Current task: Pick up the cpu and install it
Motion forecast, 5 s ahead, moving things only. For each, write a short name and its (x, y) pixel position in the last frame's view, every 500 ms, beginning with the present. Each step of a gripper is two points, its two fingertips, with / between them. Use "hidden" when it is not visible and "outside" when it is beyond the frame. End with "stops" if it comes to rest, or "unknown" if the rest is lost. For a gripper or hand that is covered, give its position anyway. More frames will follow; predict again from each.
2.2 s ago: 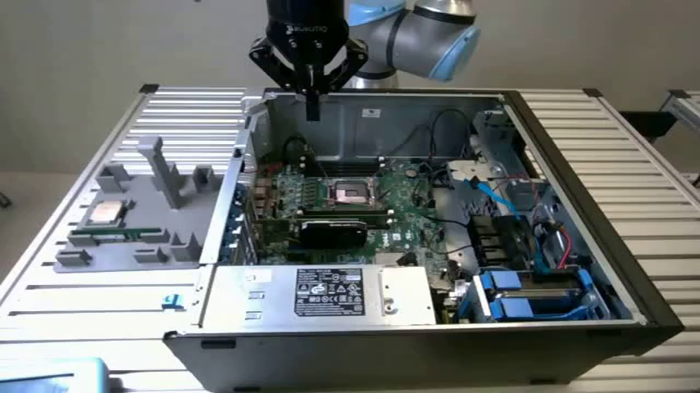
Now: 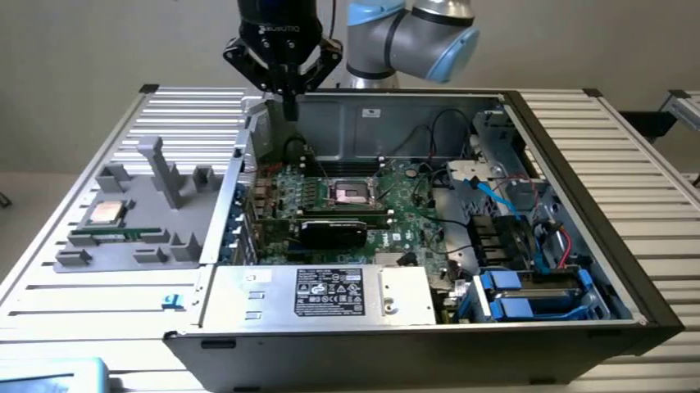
gripper: (294, 117)/(293, 117) (276, 117)/(275, 117) (257, 117)/(257, 117) (239, 118)/(238, 118) (220, 118)/(219, 118) (210, 114)/(210, 114) (196, 112)/(195, 111) (178, 111)/(177, 111) (158, 110)/(158, 110) (140, 110)/(139, 110) (128, 110)/(128, 110)

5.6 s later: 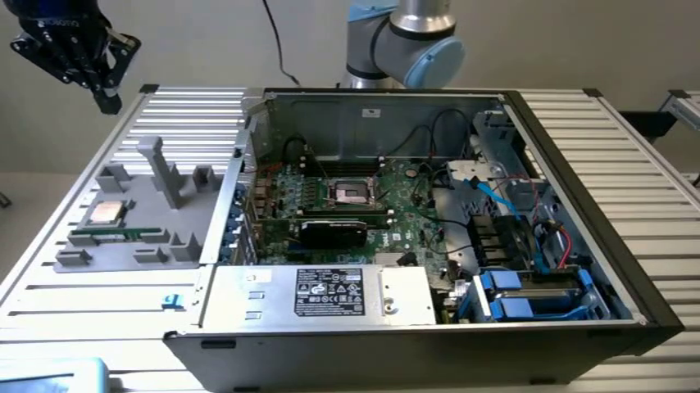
gripper: (114, 110)/(113, 110) (96, 111)/(95, 111) (78, 112)/(77, 112) (59, 112)/(59, 112) (45, 112)/(44, 112) (35, 113)/(34, 113) (26, 113)/(25, 113) stops

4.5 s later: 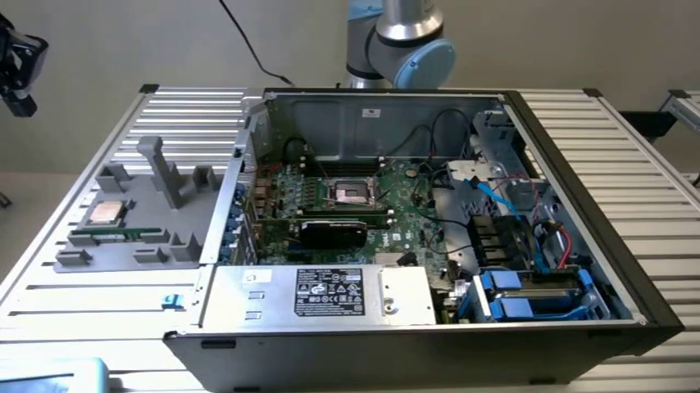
gripper: (27, 113)/(27, 113) (27, 113)/(27, 113) (27, 113)/(27, 113) (31, 113)/(24, 113) (40, 113)/(13, 113) (47, 111)/(3, 111) (52, 111)/outside (55, 118)/(4, 118) (58, 124)/(6, 124) (60, 129)/(9, 129) (65, 134)/(14, 135)

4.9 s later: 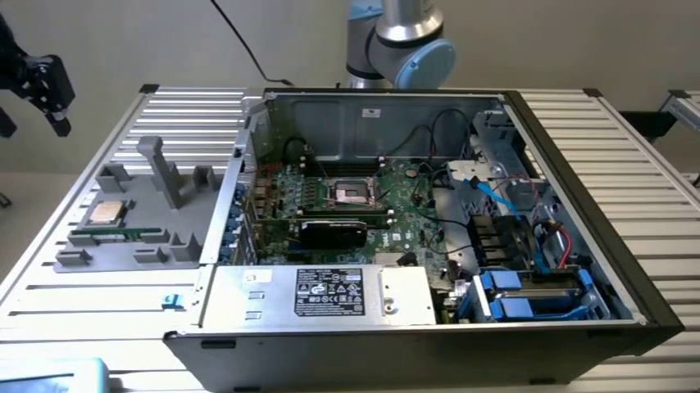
gripper: (63, 133)/(13, 134) (73, 139)/(23, 139) (76, 144)/(27, 144) (80, 149)/(32, 150) (84, 153)/(36, 154) (87, 158)/(40, 159) (90, 163)/(44, 164) (94, 165)/(43, 166) (100, 169)/(50, 170) (102, 174)/(52, 175) (102, 181)/(53, 182)

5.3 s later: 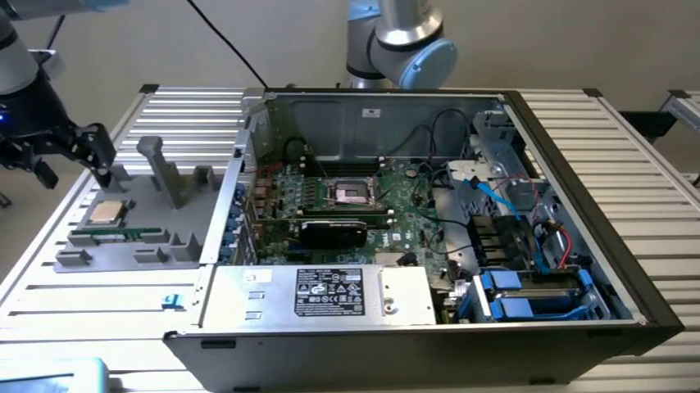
gripper: (104, 184)/(56, 185) (108, 188)/(60, 189) (111, 190)/(63, 191) (114, 193)/(67, 194) (116, 196)/(69, 197) (118, 199)/(73, 201) (121, 203)/(76, 204) (124, 206)/(79, 207) (126, 209)/(82, 210) stops

